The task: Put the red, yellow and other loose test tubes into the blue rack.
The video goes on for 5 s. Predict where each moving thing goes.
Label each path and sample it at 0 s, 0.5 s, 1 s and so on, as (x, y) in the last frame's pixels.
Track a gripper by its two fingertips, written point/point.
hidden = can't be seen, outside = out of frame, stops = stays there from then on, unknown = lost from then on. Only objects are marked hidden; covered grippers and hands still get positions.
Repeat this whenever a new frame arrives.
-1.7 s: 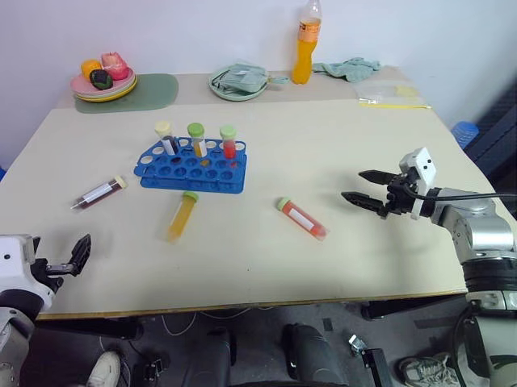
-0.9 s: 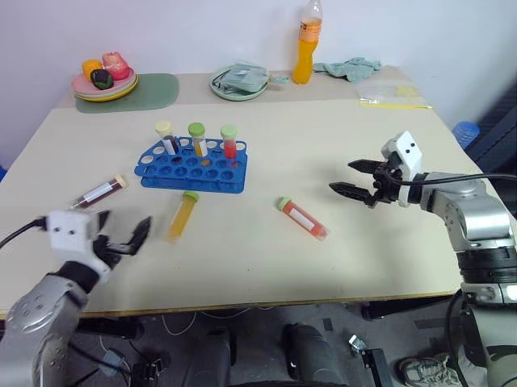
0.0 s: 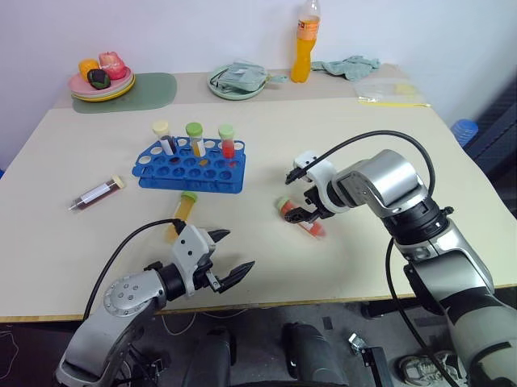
red test tube with green cap: (301, 218) (286, 205) (249, 176) (209, 148) (213, 152) (211, 153) (212, 156) (217, 162) (217, 168) (220, 168) (223, 166)
yellow test tube with green cap: (180, 217) (180, 217) (178, 217) (176, 218) (175, 219) (175, 219) (176, 218) (176, 217) (173, 219) (167, 205) (161, 190)
left gripper: (231, 231)/(255, 261) (224, 229)/(250, 257) (201, 220)/(231, 242) (171, 210)/(206, 223) (168, 210)/(202, 223) (166, 211)/(201, 224) (162, 206)/(196, 220) (152, 193)/(185, 209) (147, 191)/(175, 212) (153, 183)/(173, 199) (159, 175)/(171, 185)
right gripper: (285, 217)/(286, 181) (271, 200)/(278, 179) (236, 166)/(247, 157) (198, 132)/(210, 126) (201, 138)/(213, 133) (199, 140)/(211, 134) (204, 145)/(218, 136) (218, 154)/(238, 138) (241, 179)/(258, 152) (240, 202)/(253, 171) (239, 225)/(248, 191)

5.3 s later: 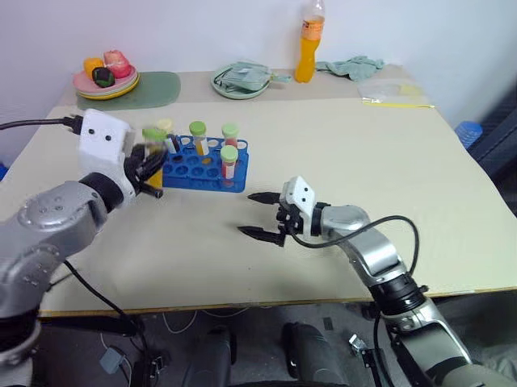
yellow test tube with green cap: (154, 160) (181, 159) (186, 156) (192, 153) (195, 158) (191, 161) (187, 162) (185, 163) (188, 162) (193, 161) (194, 160)
dark test tube with cream cap: (101, 190) (99, 190) (99, 190) (99, 190) (99, 189) hidden (91, 193) (83, 184) (93, 159) (143, 145) (160, 145)
left gripper: (142, 146)/(166, 151) (171, 150)/(191, 150) (176, 146)/(195, 146) (181, 143)/(200, 142) (179, 139)/(210, 140) (90, 114)/(133, 118) (84, 165)/(111, 188) (77, 175)/(96, 192) (88, 155)/(102, 162) (134, 141)/(151, 140) (151, 137)/(169, 136)
right gripper: (237, 227)/(246, 197) (229, 217)/(246, 193) (231, 217)/(248, 194) (232, 218)/(250, 195) (232, 218)/(250, 195) (232, 216)/(250, 192) (228, 224)/(243, 196) (235, 223)/(251, 197) (236, 221)/(253, 195) (232, 218)/(248, 192) (232, 216)/(249, 190)

